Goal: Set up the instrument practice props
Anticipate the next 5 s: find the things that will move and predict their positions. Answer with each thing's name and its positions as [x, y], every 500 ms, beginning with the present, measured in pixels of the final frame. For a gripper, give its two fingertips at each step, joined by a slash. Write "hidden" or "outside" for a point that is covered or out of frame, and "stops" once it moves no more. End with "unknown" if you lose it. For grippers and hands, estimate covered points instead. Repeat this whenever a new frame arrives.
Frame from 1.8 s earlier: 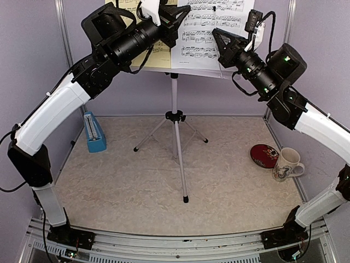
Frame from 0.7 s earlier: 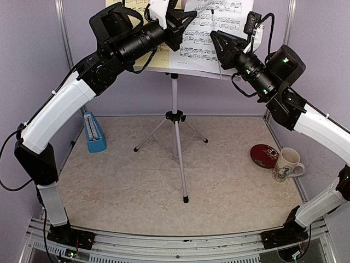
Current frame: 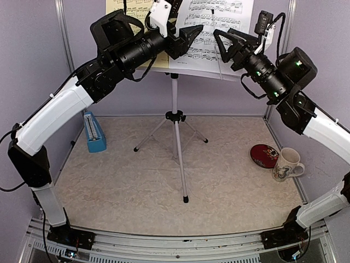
white tripod music stand: [174, 98] [174, 98] [182, 98] [179, 98] stops
yellow sheet music page: [138, 32] [138, 32] [154, 30] [146, 32] [140, 33] stops
white sheet music page: [210, 36] [209, 36] [229, 37] [220, 37] [214, 36] stops
robot's left gripper: [185, 16]/[201, 27] [152, 29]/[177, 43] [136, 102]/[155, 115] [141, 115]/[158, 123] [142, 113]/[158, 121] [142, 114]/[158, 121] [144, 115]/[159, 122] stops
robot's right gripper: [216, 31]/[229, 31] [204, 52]/[221, 43] [204, 93]/[217, 77] [198, 87]/[211, 71] [196, 81]/[212, 66] [215, 68]/[231, 54] [253, 53]/[263, 50] [247, 63]/[253, 62] [243, 67]/[246, 66] [244, 68]/[245, 68] [245, 69]/[245, 69]

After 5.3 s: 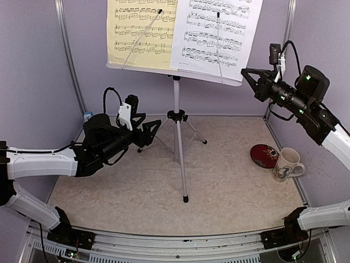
white tripod music stand: [177, 99] [177, 99] [177, 99] [177, 99] [177, 99] [177, 99] [177, 98] [177, 96] [176, 91] [175, 85] [175, 82]
yellow sheet music page: [141, 33] [141, 33] [141, 33] [141, 33] [141, 33] [141, 33] [141, 33] [142, 32] [143, 30] [145, 28] [145, 26]
white sheet music page: [214, 37] [214, 37] [214, 37] [214, 37] [214, 37] [214, 37] [214, 37] [213, 36] [210, 35] [206, 32] [203, 31]
robot's left gripper: [145, 115]/[160, 122] [146, 114]/[160, 121] [142, 119]/[155, 124] [142, 139]/[153, 142] [140, 152]/[147, 152] [139, 148]/[144, 148] [139, 151]/[143, 150] [141, 148]/[145, 147] [142, 143]/[146, 142] [145, 135]/[148, 133] [145, 129]/[148, 127]
robot's right gripper: [243, 71]/[243, 71] [240, 72]/[245, 70] [246, 80]/[259, 75] [222, 134]/[231, 133] [207, 146]/[212, 146] [202, 145]/[207, 146] [203, 145]/[207, 146] [202, 140]/[206, 141] [202, 136]/[206, 137] [200, 129]/[204, 130] [199, 123]/[203, 124]

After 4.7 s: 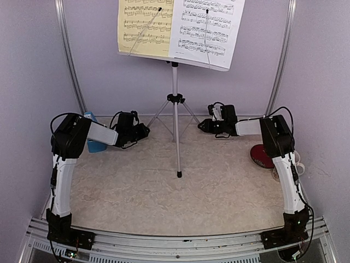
blue metronome: [95, 134] [95, 134] [95, 134] [95, 134] [95, 134] [95, 134] [104, 136] [124, 146] [150, 168] [181, 178] [194, 179]
robot's left gripper: [145, 132]/[149, 130] [145, 128]/[148, 126] [132, 121]/[146, 115] [101, 109]/[119, 101] [73, 118]/[90, 108] [80, 124]/[96, 117] [89, 124]/[98, 121] [115, 131]/[127, 130] [138, 154]/[152, 154] [169, 168]/[184, 167] [185, 163]/[208, 159]
robot's right gripper: [199, 126]/[204, 127] [199, 122]/[203, 123] [200, 120]/[209, 122] [205, 123]/[215, 125] [210, 132]/[219, 133] [211, 134]/[219, 135] [211, 134]/[220, 136] [213, 133]/[221, 134] [214, 131]/[221, 132] [216, 132]/[223, 132] [217, 133]/[225, 133]

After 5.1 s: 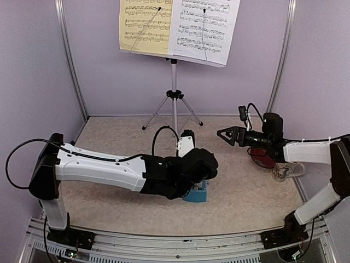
blue metronome: [196, 179] [196, 179] [196, 179] [204, 180] [209, 181] stops
robot's left gripper: [188, 161]/[212, 159] [166, 153]/[184, 154] [164, 181]/[170, 184] [187, 188]/[191, 191] [191, 189]/[198, 198] [181, 176]/[190, 192] [191, 178]/[198, 194] [193, 183]/[198, 196] [193, 183]/[197, 193] [193, 183]/[197, 193] [191, 179]/[196, 194]
robot's right gripper: [218, 133]/[226, 133] [220, 129]/[231, 132] [211, 139]/[223, 142] [209, 148]/[223, 150] [210, 150]/[224, 149] [203, 158]/[217, 153] [203, 160]/[217, 154] [202, 160]/[216, 154] [202, 159]/[216, 153] [202, 157]/[215, 151] [204, 159]/[218, 155]

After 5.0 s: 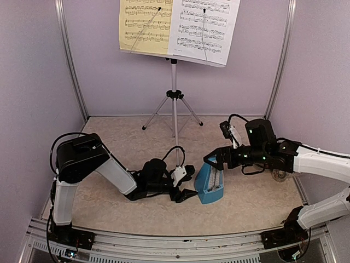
blue metronome: [209, 180] [211, 179] [209, 177] [209, 177] [209, 177] [209, 177] [200, 179] [193, 181] stops
robot's left gripper: [191, 179]/[196, 193] [193, 177]/[198, 191] [195, 179]/[198, 190] [187, 180]/[192, 195] [176, 179]/[182, 193] [175, 176]/[182, 189] [170, 173]/[178, 186] [169, 170]/[178, 185] [180, 176]/[193, 195] [186, 168]/[208, 179] [189, 168]/[206, 176]
robot's right gripper: [204, 160]/[219, 156] [206, 160]/[217, 157] [207, 157]/[216, 155] [207, 158]/[221, 154] [228, 151]/[239, 150] [227, 184]/[234, 183] [211, 194]/[216, 192] [205, 196]/[210, 192] [214, 188]/[220, 183] [214, 187]/[220, 181] [216, 187]/[222, 180]

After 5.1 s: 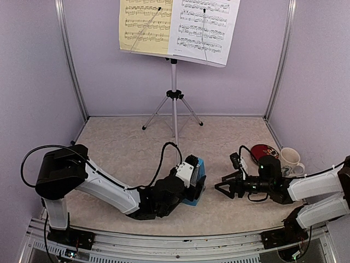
blue metronome: [192, 182] [189, 172] [187, 158] [189, 163] [189, 161] [188, 161] [187, 163] [186, 164] [186, 163] [188, 163] [193, 167]
robot's left gripper: [188, 168]/[205, 177] [186, 158]/[202, 171] [189, 142]/[204, 161] [193, 148]/[207, 169] [193, 145]/[207, 166] [191, 147]/[206, 167] [185, 153]/[199, 174] [181, 157]/[195, 179] [180, 157]/[193, 179] [183, 143]/[197, 159] [194, 155]/[206, 168]
robot's right gripper: [216, 186]/[222, 179] [215, 181]/[221, 173] [208, 179]/[211, 169] [202, 176]/[203, 169] [200, 173]/[200, 171] [200, 172]/[200, 172] [199, 174]/[199, 173] [199, 175]/[199, 175] [198, 176]/[198, 175] [205, 175]/[206, 167] [215, 171]/[220, 164]

